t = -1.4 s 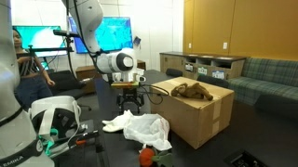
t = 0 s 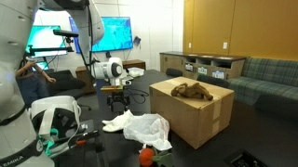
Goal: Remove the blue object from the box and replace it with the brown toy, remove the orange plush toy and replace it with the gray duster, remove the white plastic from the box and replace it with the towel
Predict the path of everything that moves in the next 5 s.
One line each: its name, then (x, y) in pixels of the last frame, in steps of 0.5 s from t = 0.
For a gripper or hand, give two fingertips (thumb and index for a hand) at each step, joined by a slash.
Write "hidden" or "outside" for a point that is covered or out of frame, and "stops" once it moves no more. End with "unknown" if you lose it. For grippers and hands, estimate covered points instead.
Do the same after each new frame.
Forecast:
white towel: (119, 122) (119, 122) (119, 122) (119, 122) (119, 122) (119, 122) (118, 123) (120, 122) (124, 118) (129, 105) (131, 90)
human hand on the left: (34, 61)/(36, 63) (34, 62)/(37, 63) (34, 62)/(37, 64) (34, 63)/(37, 65) (34, 66)/(37, 68) outside outside outside outside (47, 54)/(50, 55) (53, 52)/(55, 53)
human hand on the right: (56, 80)/(54, 83) (56, 78)/(54, 81) (56, 76)/(54, 79) (56, 76)/(54, 79) (52, 78)/(50, 81) (49, 81)/(47, 83) (48, 82)/(47, 84) (49, 82)/(48, 85) (51, 82)/(50, 85) (53, 82)/(52, 85) (55, 81)/(54, 84)
gripper: (126, 111)/(113, 111) (124, 113)/(112, 115) (123, 111)/(112, 113) (122, 111)/(111, 113) (123, 115)/(112, 118) (125, 119)/(114, 122) (125, 121)/(117, 123) (125, 120)/(122, 121) (127, 116)/(125, 116) (131, 100)/(129, 101) (130, 83)/(128, 84)

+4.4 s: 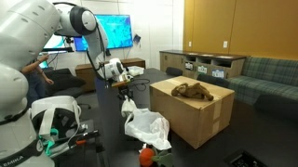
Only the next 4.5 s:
white towel: (129, 108) (131, 92) (131, 79) (145, 72) (154, 70) (167, 72) (173, 74) (176, 84) stops
human hand on the left: (46, 55)/(48, 56) (52, 52)/(54, 53) (57, 51)/(60, 52) (66, 54)/(68, 55) (72, 57)/(75, 59) (73, 59)/(76, 58) (73, 60)/(75, 58) (65, 56)/(68, 55) (50, 51)/(54, 52) outside
gripper: (130, 103)/(127, 104) (131, 86)/(129, 87) (132, 73)/(130, 74) (144, 65)/(142, 66) (154, 63)/(152, 63) (167, 66)/(165, 66) (174, 67)/(173, 67) (180, 68)/(174, 68) (176, 67)/(168, 69) (164, 74)/(154, 76)

